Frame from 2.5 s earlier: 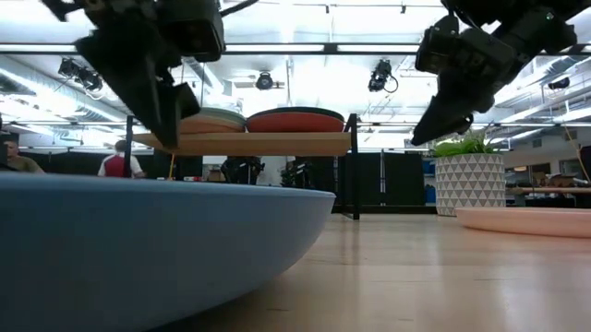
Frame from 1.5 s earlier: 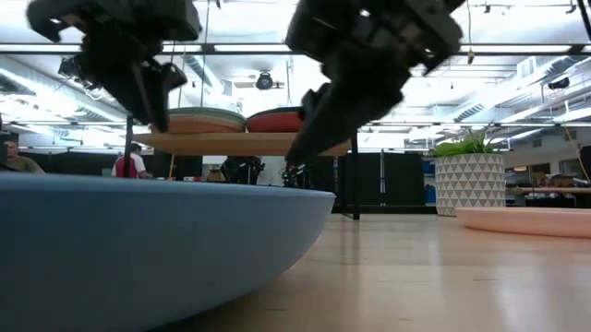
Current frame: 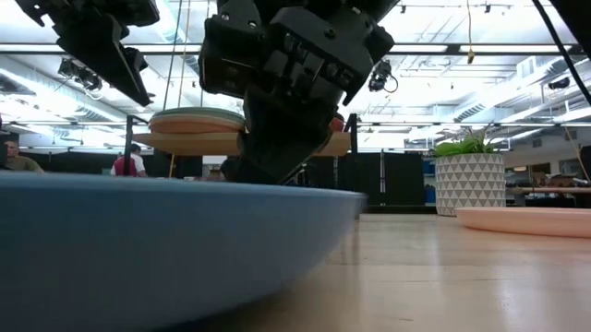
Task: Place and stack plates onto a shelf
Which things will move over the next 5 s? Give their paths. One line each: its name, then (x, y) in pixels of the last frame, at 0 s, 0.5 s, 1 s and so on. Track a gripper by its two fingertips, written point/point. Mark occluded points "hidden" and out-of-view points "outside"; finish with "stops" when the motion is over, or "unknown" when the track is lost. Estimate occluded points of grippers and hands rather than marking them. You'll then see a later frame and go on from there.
blue plate: (159, 246) (296, 174) (304, 68) (301, 76) (299, 98) (296, 110) stops
peach plate: (540, 221) hidden (540, 221) (540, 221) (540, 221) (540, 221) (540, 221) (540, 221) (540, 221) (536, 222) (513, 181)
robot's left gripper: (147, 104)/(137, 95) (145, 105)/(135, 96) (149, 103)/(140, 94) (161, 98)/(155, 91) (160, 98)/(152, 90) (158, 99)/(151, 91) (158, 100)/(151, 92) (156, 101)/(148, 94) stops
robot's right gripper: (234, 205)/(232, 213) (270, 187)/(270, 187) (294, 76)/(294, 77) (322, 79)/(322, 79) (320, 105)/(320, 106) (321, 97)/(324, 102) (342, 88)/(343, 93) (390, 109)/(389, 114) (454, 182)/(448, 183) (481, 215)/(470, 215) (473, 210)/(472, 210)

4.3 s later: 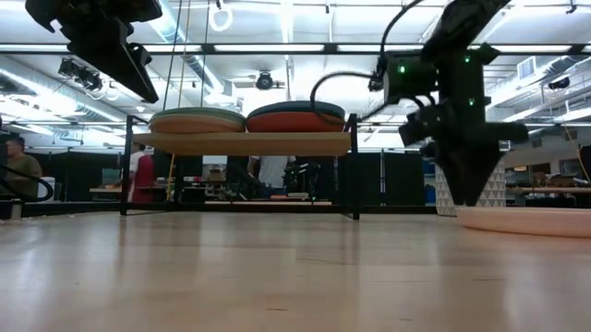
peach plate: (540, 221) (529, 222) (490, 118) (410, 68) (321, 31) (290, 29) (299, 49) (308, 69) (305, 66) (301, 62) (289, 58)
robot's left gripper: (155, 101)/(147, 95) (154, 101)/(145, 94) (155, 101)/(146, 94) (157, 99)/(148, 92) (163, 93)/(155, 85) (183, 58)/(171, 51) (238, 41)/(230, 62) (271, 35)/(262, 59) (277, 48)/(268, 70) (275, 58)/(272, 64) (265, 61)/(262, 67)
robot's right gripper: (472, 205)/(462, 205) (481, 222)/(478, 221) (437, 166)/(437, 167) (380, 110)/(380, 110) (307, 42)/(307, 42) (295, 63)/(295, 64) (320, 86)/(320, 87) (328, 89)/(328, 89) (323, 82)/(323, 83) (321, 76)/(322, 81) (334, 45)/(337, 51)

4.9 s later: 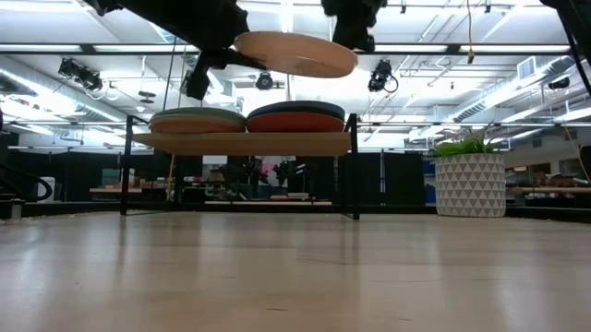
peach plate: (295, 54) (264, 70) (232, 85) (206, 99) (202, 105) (198, 111) stops
robot's left gripper: (269, 60)/(267, 66) (222, 48)/(221, 53) (197, 84)/(197, 88) (200, 95)/(200, 104) (212, 74)/(211, 81) (205, 72)/(193, 67) (207, 73)/(205, 76) (222, 96)/(223, 101) (215, 110)/(215, 114) (227, 79)/(224, 79) (222, 76)/(219, 76)
robot's right gripper: (330, 52)/(332, 58) (351, 16)/(353, 22) (341, 14)/(342, 20) (343, 30)/(345, 36) (343, 33)/(345, 38) (359, 38)/(359, 45) (408, 92)/(404, 99) (468, 121)/(460, 127) (470, 102)/(462, 109) outside/(573, 147) outside

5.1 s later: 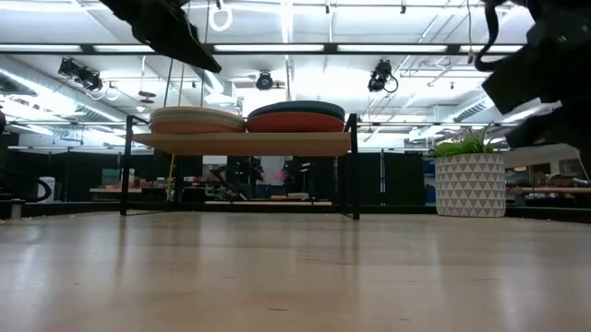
magenta plate: hidden hidden hidden hidden (332, 76) (293, 70) (293, 96) (297, 107) stops
robot's left gripper: (221, 72)/(219, 71) (213, 68)/(211, 66) (213, 68)/(210, 66) (213, 70)/(210, 66) (209, 72)/(204, 64) (207, 73)/(204, 65) (206, 74)/(203, 65) (207, 74)/(203, 65) (198, 83)/(194, 75) (198, 82)/(195, 74) (201, 56)/(194, 46)
robot's right gripper: outside outside outside (464, 113)/(463, 114) (353, 83)/(353, 83) (313, 76)/(313, 76) (320, 104)/(320, 104) (325, 107)/(327, 110) (327, 109)/(329, 112) (326, 109)/(328, 111) (334, 59)/(334, 62)

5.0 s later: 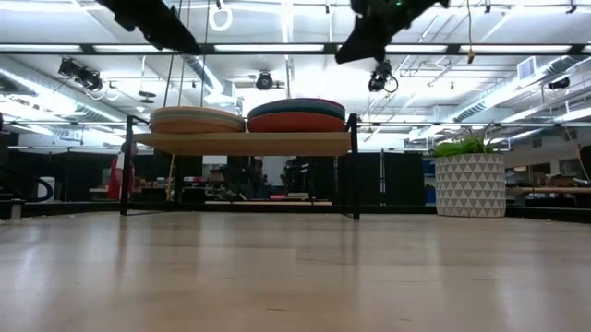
robot's left gripper: (201, 56)/(194, 46) (194, 75)/(183, 66) (176, 91)/(168, 81) (171, 109)/(163, 101) (171, 105)/(162, 99) (174, 94)/(165, 89) stops
robot's right gripper: (334, 59)/(334, 62) (363, 41)/(363, 43) (387, 47)/(387, 48) (411, 88)/(411, 88) (426, 90)/(426, 91) (422, 95)/(422, 96) stops

